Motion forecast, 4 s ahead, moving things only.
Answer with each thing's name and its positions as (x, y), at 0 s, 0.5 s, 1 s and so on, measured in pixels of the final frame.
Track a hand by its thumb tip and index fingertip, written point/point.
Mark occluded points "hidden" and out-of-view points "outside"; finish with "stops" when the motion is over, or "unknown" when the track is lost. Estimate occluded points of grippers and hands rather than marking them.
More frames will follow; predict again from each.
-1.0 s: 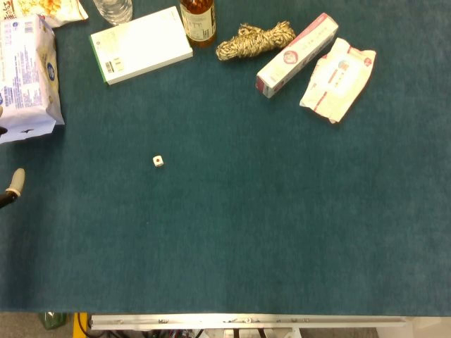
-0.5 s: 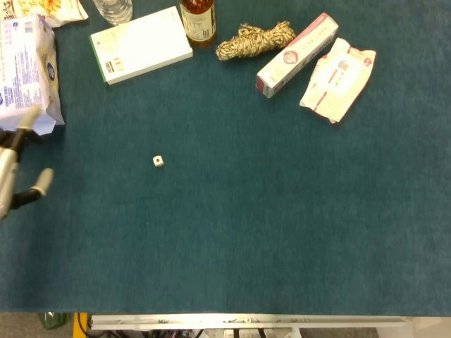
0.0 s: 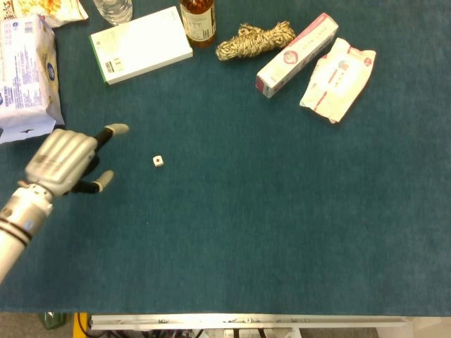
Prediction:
small white die: (158, 161) (158, 161) (158, 161) (161, 166) (165, 172) (168, 172) (177, 171) stops
robot hand: (111, 173)/(127, 129) (132, 168)/(146, 139) (139, 177)/(152, 149) (145, 188)/(158, 161) (144, 197)/(159, 169) (142, 195)/(157, 168) (156, 199)/(171, 172) (151, 192)/(167, 160) (89, 164)/(96, 115)

